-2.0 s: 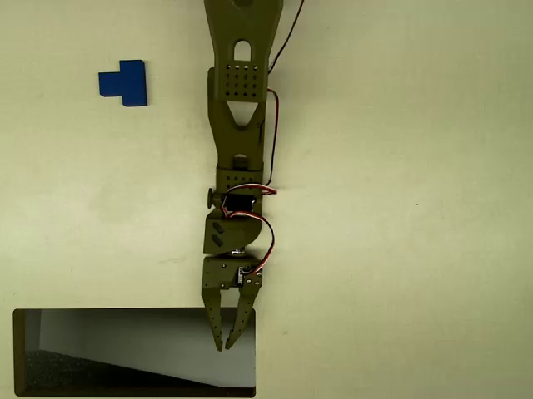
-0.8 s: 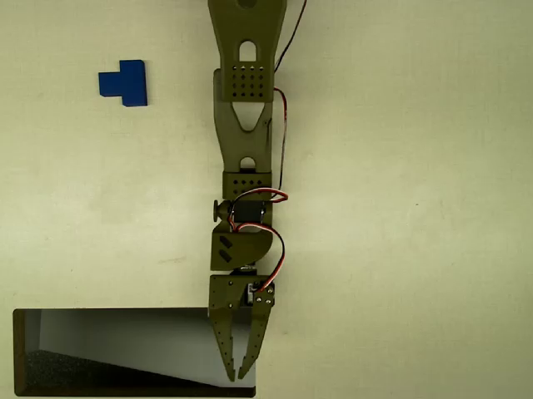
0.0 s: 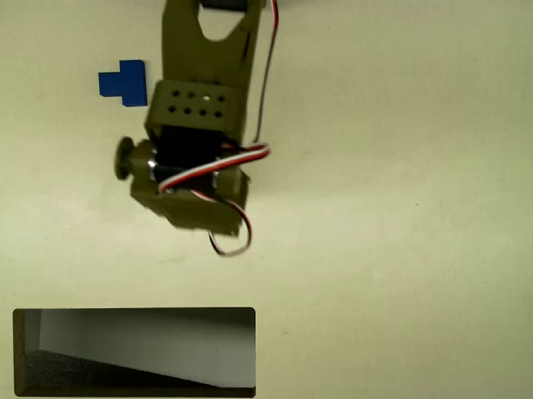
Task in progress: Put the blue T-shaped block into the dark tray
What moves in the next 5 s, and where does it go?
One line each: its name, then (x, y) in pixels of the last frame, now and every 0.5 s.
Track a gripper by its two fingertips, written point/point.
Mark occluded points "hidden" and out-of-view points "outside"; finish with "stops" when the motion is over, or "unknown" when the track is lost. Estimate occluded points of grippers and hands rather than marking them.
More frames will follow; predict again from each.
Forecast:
blue T-shaped block: (125, 83) hidden hidden (125, 83) (125, 83) (144, 93) (167, 105) (181, 113) (182, 116) (191, 153) (204, 211)
olive green gripper: (206, 211)/(216, 211) (145, 95)/(152, 91) (134, 95)/(141, 91) (108, 57)/(114, 53) (97, 55)/(104, 51) (121, 67)/(128, 64) (152, 80)/(160, 77) (171, 90)/(178, 87) (172, 96)/(179, 93) (184, 133)/(191, 131) (201, 188)/(209, 187)

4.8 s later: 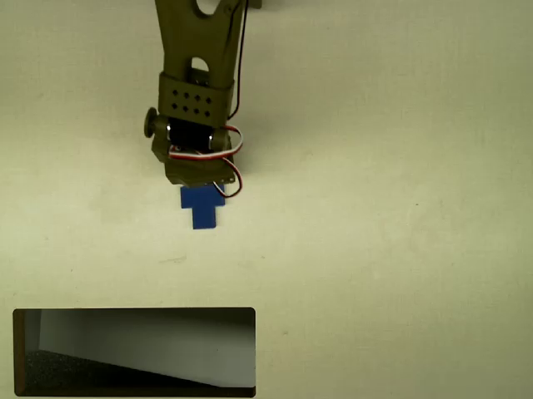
blue T-shaped block: (203, 204) (204, 221) (207, 254) (212, 295) (219, 311) (187, 332) hidden hidden hidden hidden hidden
olive green gripper: (202, 184)/(210, 183) (199, 196)/(207, 194) (199, 229)/(207, 228) (203, 277)/(210, 275) (211, 296)/(218, 295) (215, 336)/(223, 334) (218, 353)/(226, 351) (224, 351)/(232, 349) stops

